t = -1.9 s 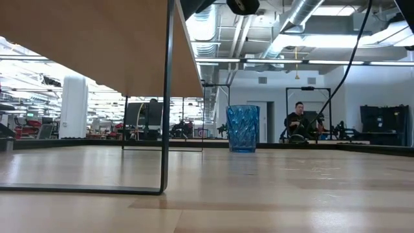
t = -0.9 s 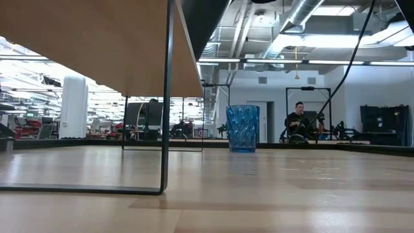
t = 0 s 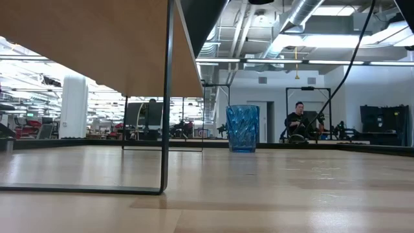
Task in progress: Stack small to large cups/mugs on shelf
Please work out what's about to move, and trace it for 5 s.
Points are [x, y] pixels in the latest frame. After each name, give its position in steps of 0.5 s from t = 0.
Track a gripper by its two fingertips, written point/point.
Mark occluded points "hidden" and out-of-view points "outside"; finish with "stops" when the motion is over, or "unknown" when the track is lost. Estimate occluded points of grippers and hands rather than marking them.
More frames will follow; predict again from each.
robot's right gripper: [223, 0]/[225, 3] [218, 5]/[221, 8] [216, 1]/[220, 6] outside/[212, 2] outside outside outside outside outside outside outside

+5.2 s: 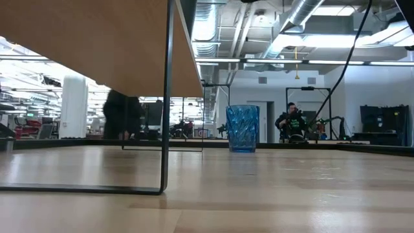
robot's right gripper: outside outside/[210, 13] outside/[191, 9] outside/[183, 12] outside/[186, 13] [175, 4]/[182, 19] [170, 0]/[176, 15] outside/[170, 12] outside/[166, 11] [205, 23]/[211, 34] [234, 21]/[241, 27]

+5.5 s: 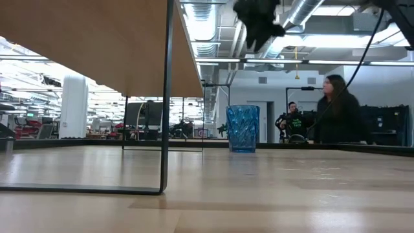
blue textured plastic cup: [243, 128] [243, 128] [243, 128] [243, 128] [243, 128] [243, 128] [240, 128] [243, 118] [252, 68] [219, 12] hidden
robot's left gripper: [116, 23]/[116, 23] [117, 29]/[117, 29] [115, 35]/[115, 35] [114, 38]/[114, 38] [113, 38]/[113, 38] [113, 38]/[113, 38] [113, 39]/[113, 39] [114, 40]/[114, 40] [114, 41]/[114, 41] [114, 40]/[114, 40] [111, 32]/[111, 32]
robot's right gripper: [248, 47]/[255, 51] [259, 86]/[269, 90] [246, 96]/[256, 100] [246, 107]/[256, 111] [243, 107]/[254, 111] [241, 117]/[252, 120] [243, 117]/[248, 119] [245, 115]/[245, 115] [256, 69]/[256, 70] [249, 4]/[250, 5] outside

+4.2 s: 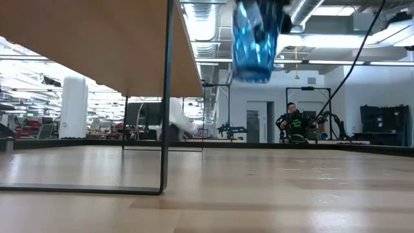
blue textured plastic cup: [256, 39] [207, 3] hidden hidden hidden hidden hidden hidden hidden hidden hidden
robot's left gripper: [114, 41]/[114, 41] [112, 36]/[112, 36] [108, 36]/[108, 36] stops
robot's right gripper: [260, 43]/[260, 43] outside outside outside outside outside outside outside outside outside outside

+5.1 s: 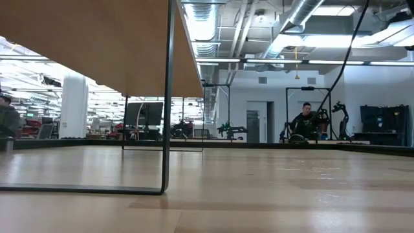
robot's left gripper: [104, 36]/[104, 36] [104, 36]/[104, 36] [104, 36]/[104, 36] [104, 36]/[104, 36] [104, 36]/[104, 36] [104, 36]/[104, 36] [111, 19]/[111, 19] outside outside [103, 10]/[103, 10] [103, 31]/[103, 31]
robot's right gripper: outside outside outside outside outside outside outside outside outside [264, 7]/[264, 12] [283, 26]/[285, 31]

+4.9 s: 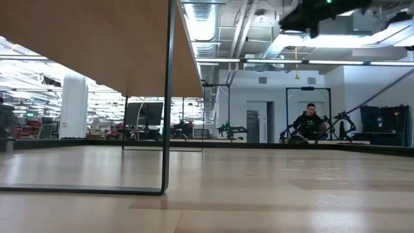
robot's left gripper: [104, 24]/[104, 24] [89, 40]/[89, 40] [93, 70]/[93, 70] [94, 75]/[94, 75] [97, 79]/[97, 79] [99, 80]/[99, 80] stops
robot's right gripper: [277, 22]/[279, 27] [290, 38]/[293, 42] [287, 51]/[289, 56] [294, 58]/[296, 63] [295, 60]/[297, 66] [294, 85]/[297, 90] [301, 79]/[303, 84] [318, 80]/[321, 85] stops

